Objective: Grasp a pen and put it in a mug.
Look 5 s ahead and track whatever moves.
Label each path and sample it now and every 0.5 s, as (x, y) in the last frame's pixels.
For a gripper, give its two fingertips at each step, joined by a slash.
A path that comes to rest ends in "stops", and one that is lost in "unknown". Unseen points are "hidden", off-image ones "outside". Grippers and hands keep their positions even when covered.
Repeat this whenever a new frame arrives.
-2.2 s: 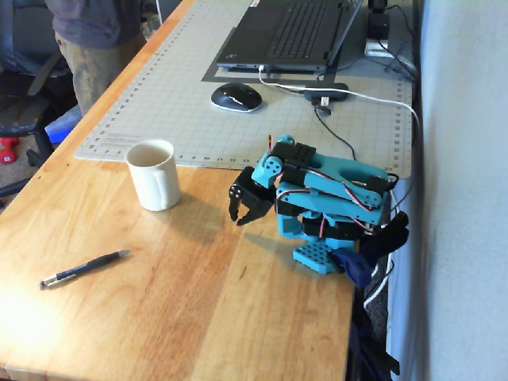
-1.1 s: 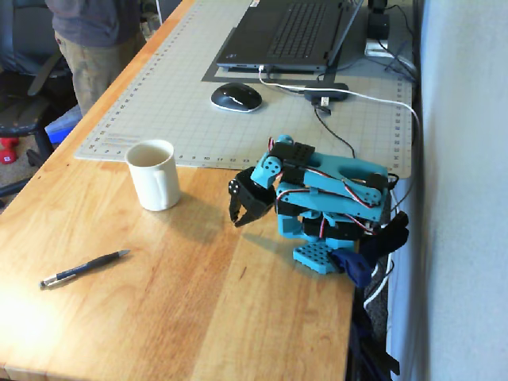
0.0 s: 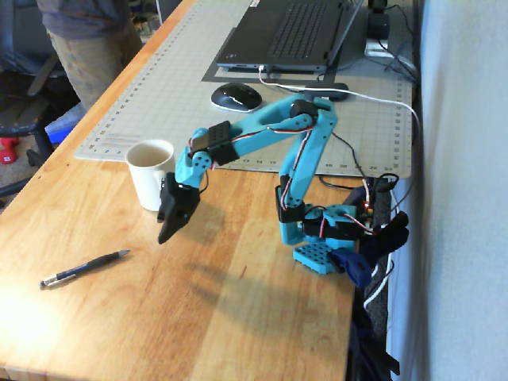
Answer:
blue and black pen: (84, 268) (84, 268) (84, 268) (84, 268) (84, 269) (83, 270) (83, 271) (77, 259) (64, 222) (50, 186) (88, 144)
gripper: (161, 243)/(159, 225) (115, 266)/(115, 248) (83, 262)/(86, 245) (92, 263)/(95, 246) (92, 269)/(95, 251) (93, 274)/(93, 268) (91, 274)/(92, 268) (81, 262)/(81, 257) (50, 209)/(51, 204) (55, 180)/(54, 173) (97, 143)/(92, 138)

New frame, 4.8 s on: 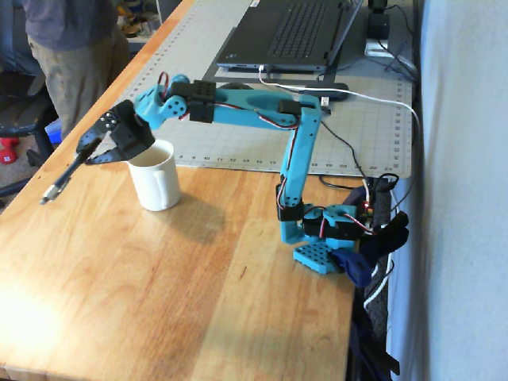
blue and black pen: (73, 168) (110, 109) (128, 87) (136, 110) (145, 123) (148, 126) (140, 170) stops
gripper: (80, 161)/(75, 155) (112, 102)/(107, 101) (127, 79)/(122, 81) (133, 109)/(129, 111) (146, 121)/(142, 123) (148, 121)/(143, 123) (149, 120)/(122, 131) (143, 99)/(116, 110) (147, 110)/(120, 108) (156, 151)/(137, 117) (163, 157)/(160, 149)

